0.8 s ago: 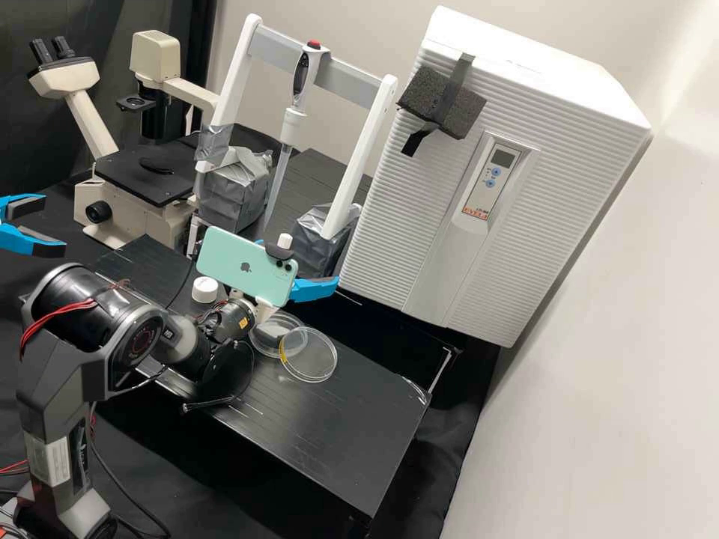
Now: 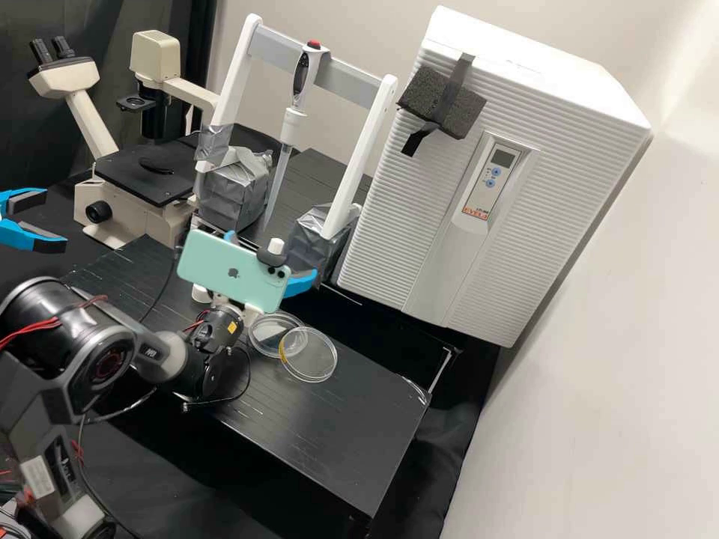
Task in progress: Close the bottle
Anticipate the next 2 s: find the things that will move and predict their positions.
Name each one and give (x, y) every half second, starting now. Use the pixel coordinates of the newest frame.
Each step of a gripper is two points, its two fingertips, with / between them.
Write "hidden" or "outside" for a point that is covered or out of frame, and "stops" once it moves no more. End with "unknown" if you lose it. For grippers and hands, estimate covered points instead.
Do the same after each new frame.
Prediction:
robot's right gripper: (311, 275)/(217, 233) (269, 294)/(162, 272) (259, 304)/(151, 289) (224, 289)/(200, 286) (227, 279)/(203, 275)

